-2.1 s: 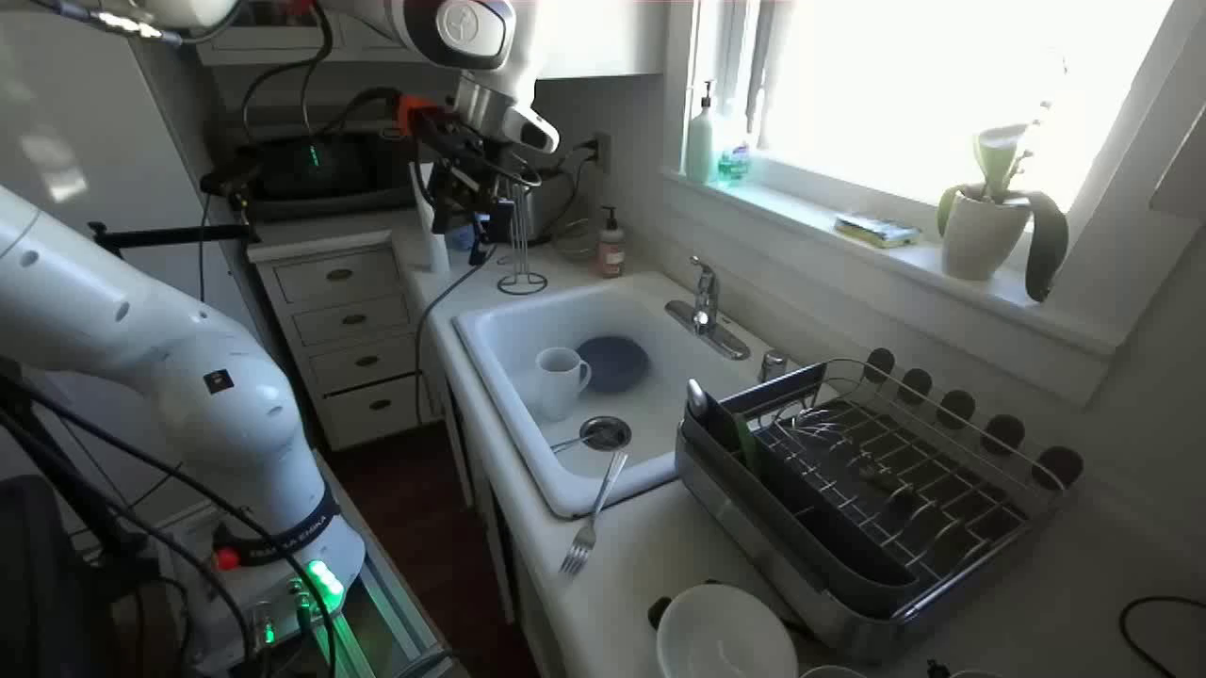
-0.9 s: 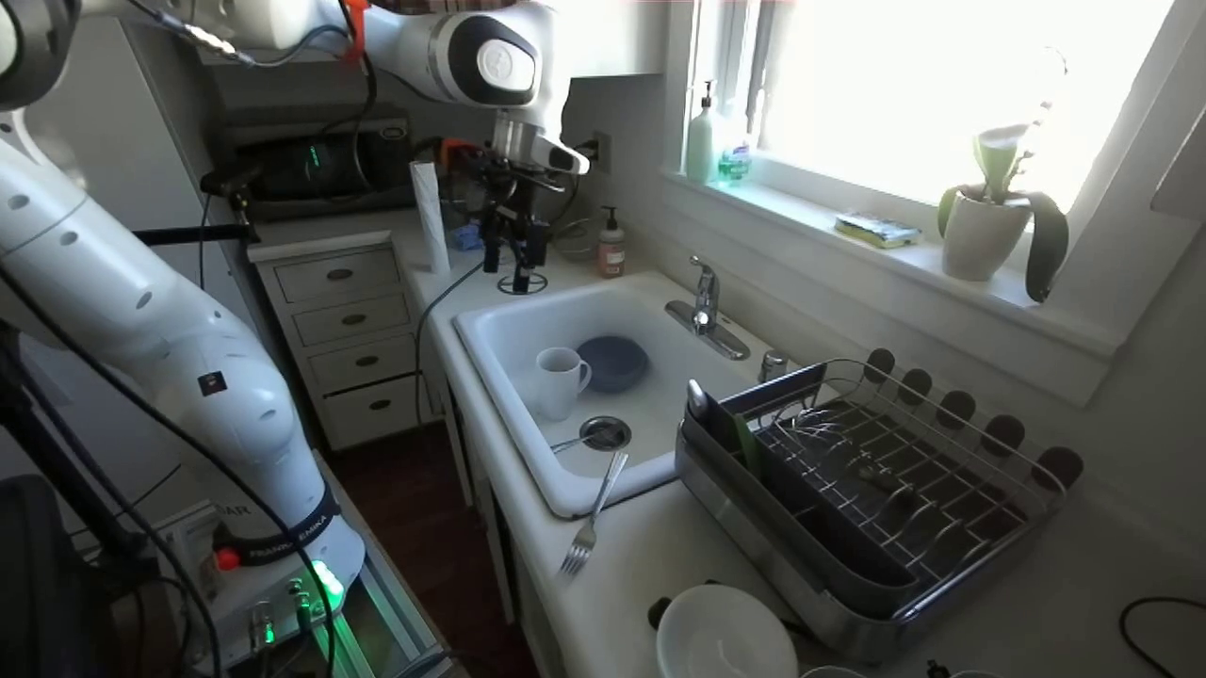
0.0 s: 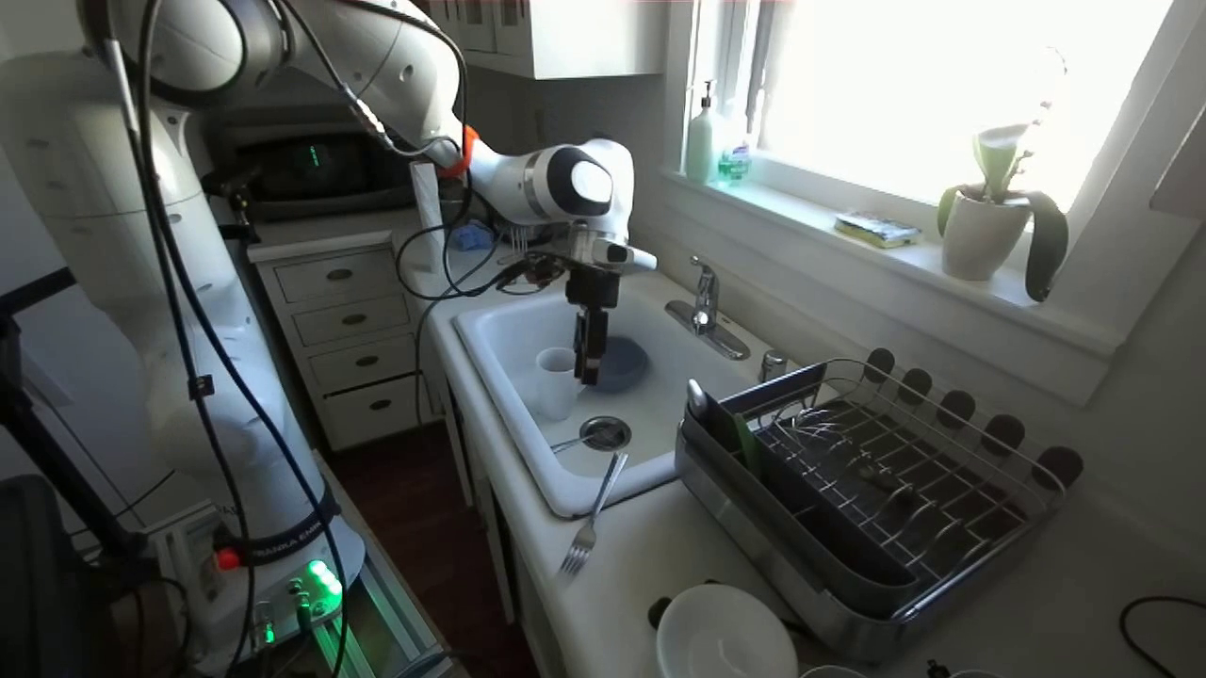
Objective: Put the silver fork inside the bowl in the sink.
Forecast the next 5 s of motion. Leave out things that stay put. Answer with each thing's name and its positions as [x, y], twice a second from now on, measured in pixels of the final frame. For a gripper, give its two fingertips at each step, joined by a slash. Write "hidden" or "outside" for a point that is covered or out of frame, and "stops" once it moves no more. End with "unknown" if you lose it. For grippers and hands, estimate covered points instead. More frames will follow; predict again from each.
gripper: [591, 383]/[584, 377] [598, 428]/[599, 425] [601, 436]/[602, 433] [605, 447]/[611, 448] [616, 460]/[623, 464] [623, 461]/[627, 464] [617, 455]/[621, 459] [617, 459]/[618, 460] [618, 455]/[619, 456] [608, 432]/[609, 434] [607, 415]/[608, 417]

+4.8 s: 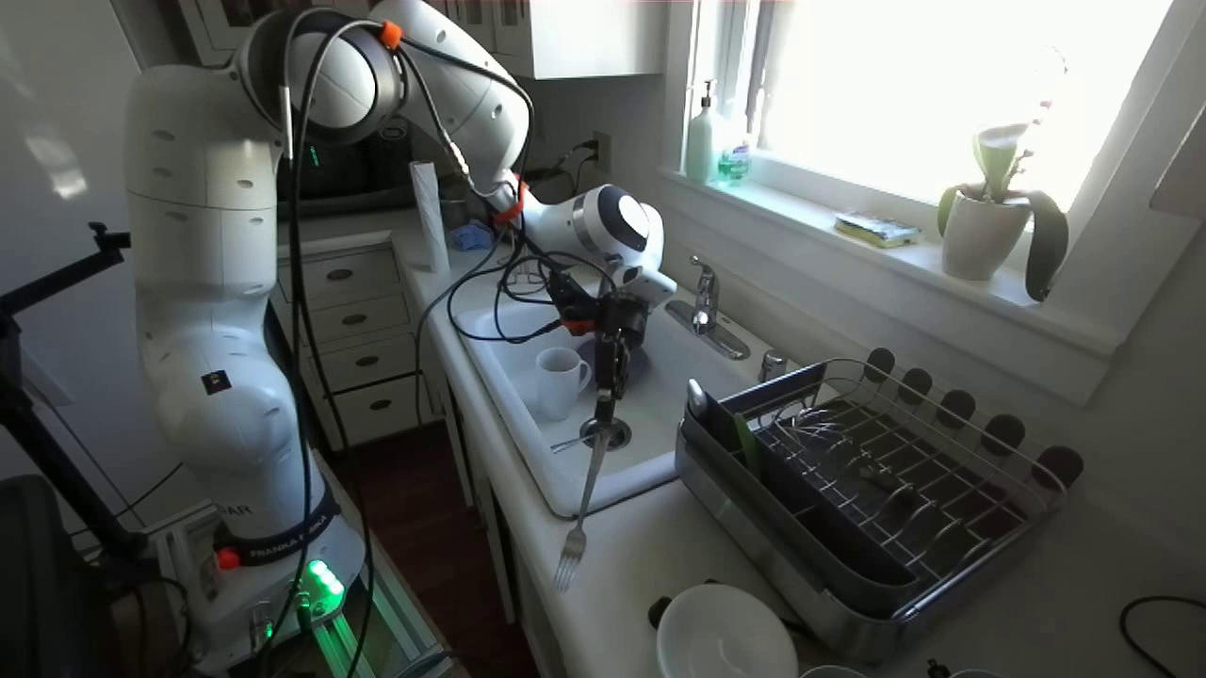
gripper: [606, 419]/[607, 421] [607, 415]/[608, 417] [609, 415]/[612, 419] [610, 428]/[616, 440] [612, 441]/[616, 452] [613, 452]/[614, 463] stops

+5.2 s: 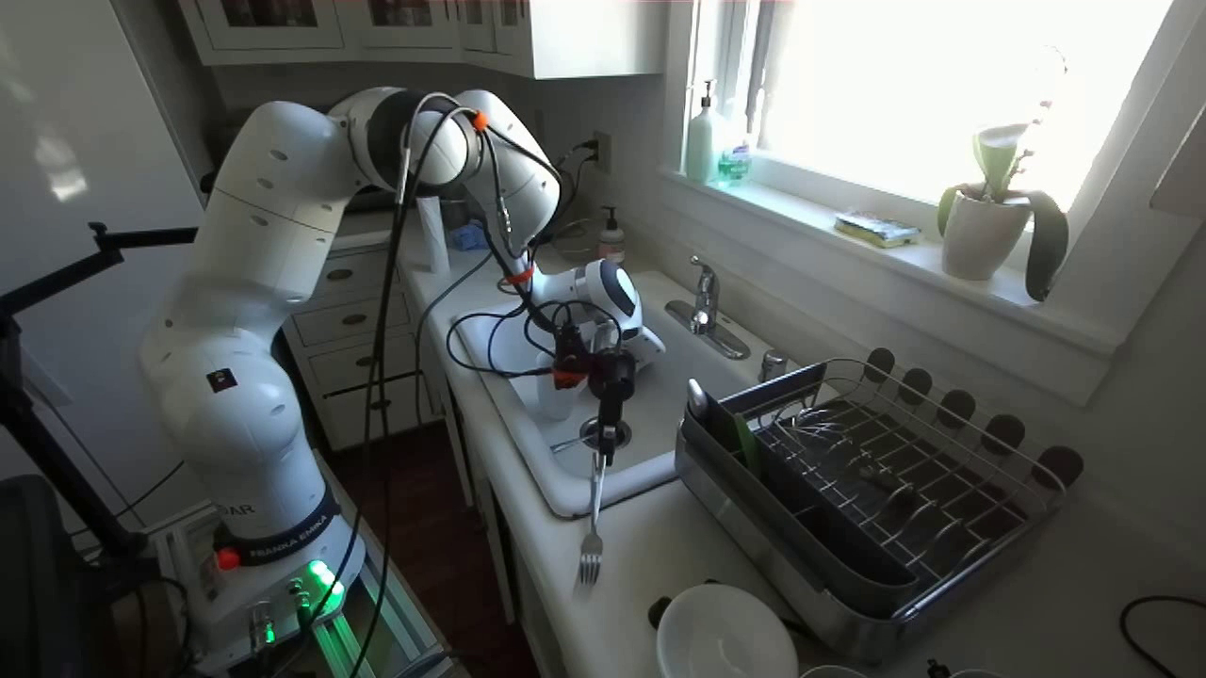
silver fork: [594, 520] [594, 520] [594, 520] [594, 500] [594, 479] [590, 405] [593, 355] [596, 348] [595, 315] [582, 257] [584, 278]
gripper: [609, 453]/[608, 463] [608, 456]/[605, 467] [602, 461]/[601, 463] [602, 455]/[602, 456] [599, 427]/[599, 428] [581, 353]/[581, 354] [572, 314]/[572, 315] [572, 314]/[572, 316] [579, 293]/[578, 294] [554, 232]/[554, 233] [557, 256]/[556, 257]

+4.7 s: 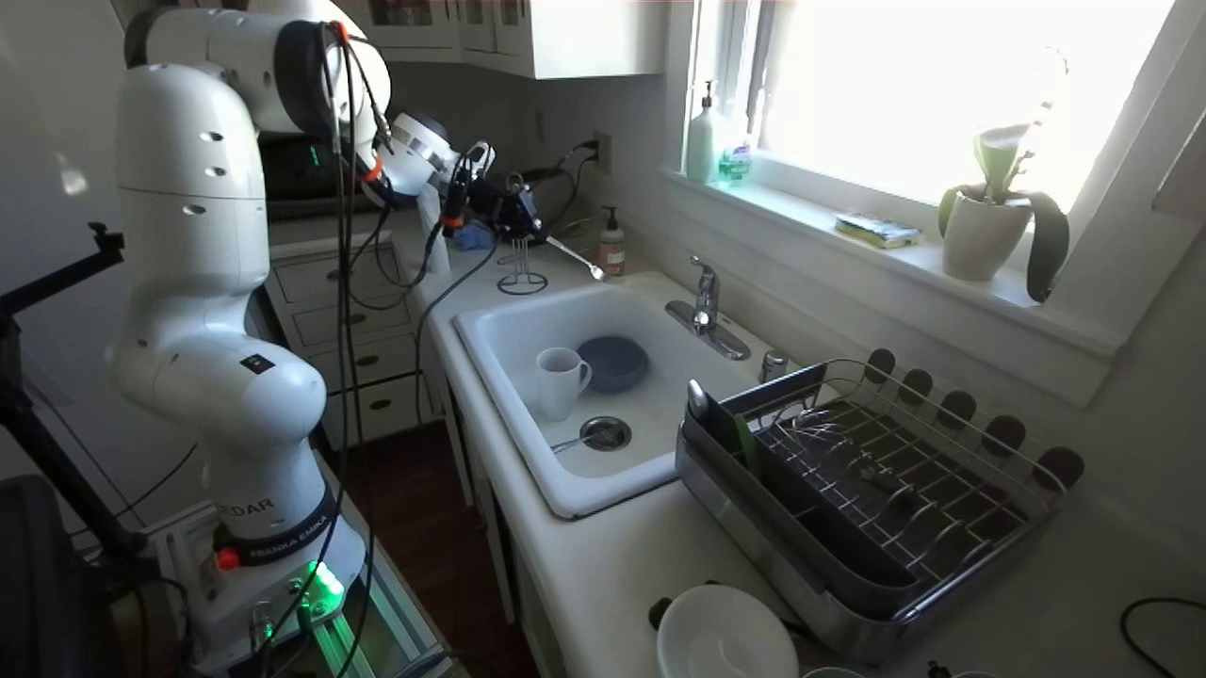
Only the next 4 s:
silver fork: [571, 254] [590, 290] [594, 316] [599, 324] [601, 324] [602, 340] [603, 359] stops
gripper: [548, 235]/[548, 236] [562, 268]/[562, 269] [565, 298]/[564, 299] [572, 300]/[572, 301] [575, 301]/[575, 302] [580, 305]/[579, 305] [588, 316]/[579, 317] [590, 303]/[571, 308] [598, 279]/[570, 282]

